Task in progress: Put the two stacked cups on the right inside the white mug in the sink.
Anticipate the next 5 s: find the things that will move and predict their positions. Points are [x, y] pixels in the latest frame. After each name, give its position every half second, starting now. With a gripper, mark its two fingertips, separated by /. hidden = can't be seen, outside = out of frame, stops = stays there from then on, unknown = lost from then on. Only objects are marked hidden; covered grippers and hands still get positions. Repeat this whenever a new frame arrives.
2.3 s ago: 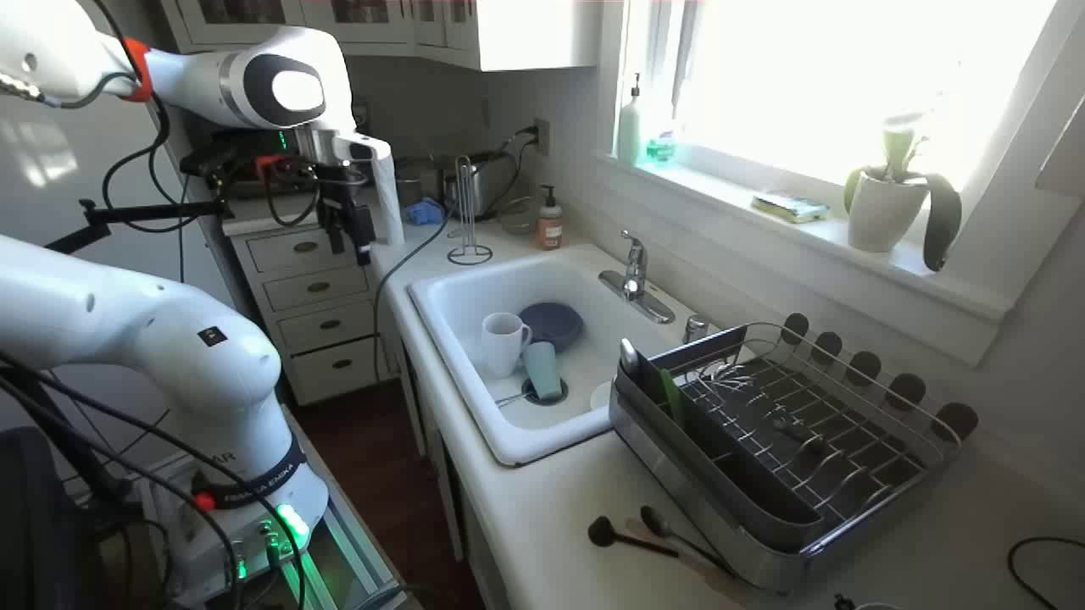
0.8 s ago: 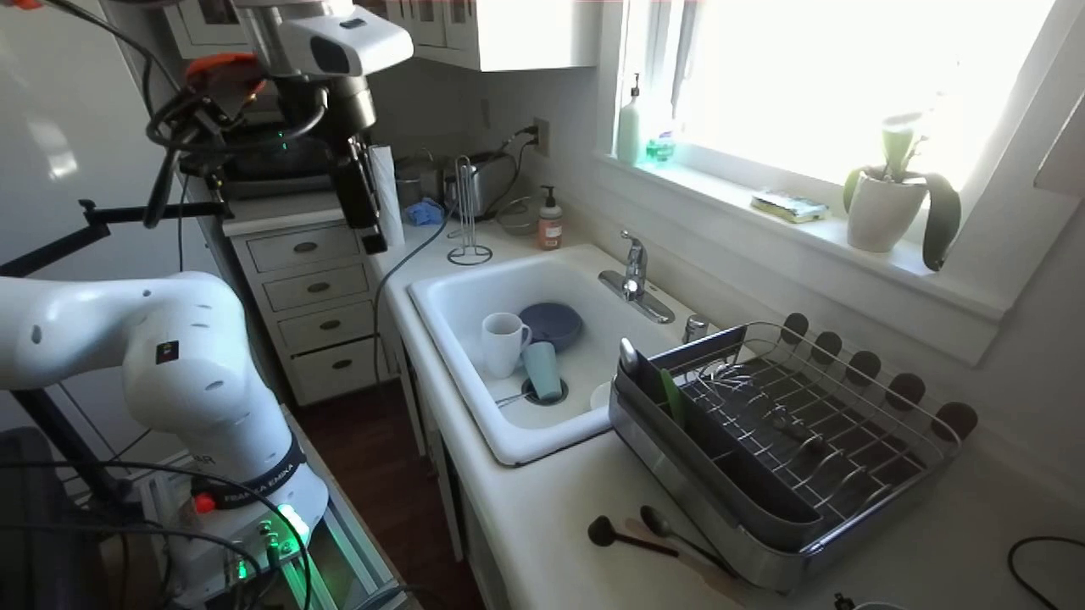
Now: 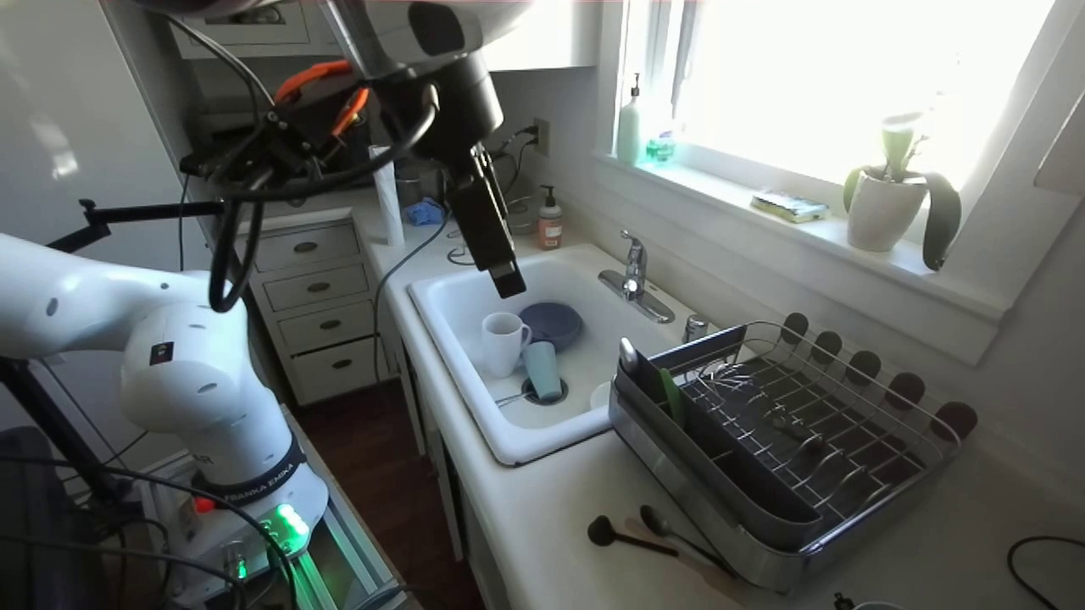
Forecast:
gripper: [515, 294]/[505, 243] [542, 304]/[530, 253] [664, 416]/[635, 348] [758, 540]/[704, 446] [795, 607]/[724, 500] outside/[729, 504] outside/[786, 571] outside/[827, 593] outside/[803, 592] outside outside

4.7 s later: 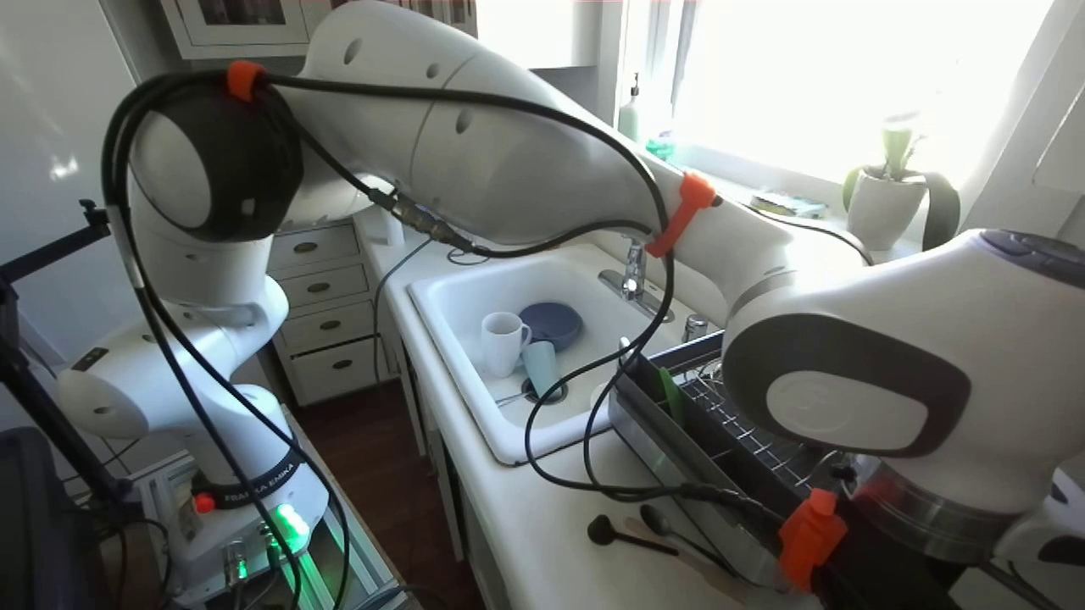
stacked light blue cups: hidden hidden [658, 525] [625, 473] [571, 387] [517, 301] [515, 296] [514, 293] [513, 273] [504, 268] [492, 274]
gripper: outside outside [683, 544]/[679, 537] [579, 407]/[577, 402] [512, 311]/[509, 308] [500, 269]/[497, 267] [501, 271]/[499, 269] [500, 269]/[497, 268] [494, 250]/[490, 249] [483, 247]/[480, 247] [474, 257]/[471, 258]

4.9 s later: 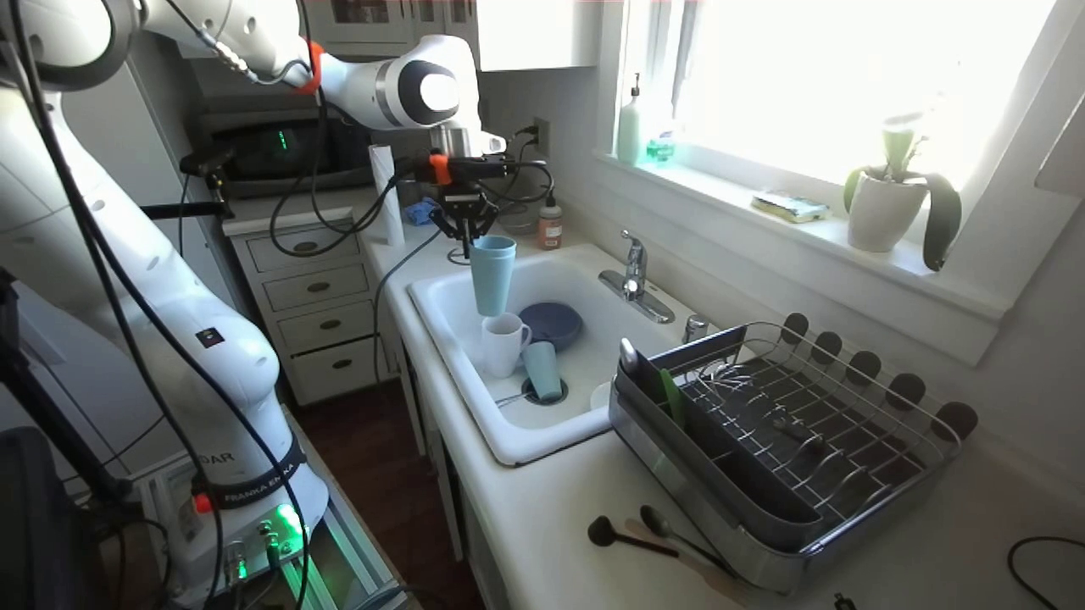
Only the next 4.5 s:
stacked light blue cups: [492, 274] [492, 274] [490, 274] [490, 262] [493, 274] [497, 286] [501, 297] [502, 309] [503, 321] [503, 333]
gripper: [474, 257]/[471, 258] [474, 257]/[471, 258] [473, 258]/[470, 258] [472, 247]/[469, 248] [476, 259]/[473, 259] [479, 273]/[477, 273] [485, 283]/[483, 283] [492, 288]/[490, 287] [494, 301]/[487, 301] [501, 298]/[474, 295]

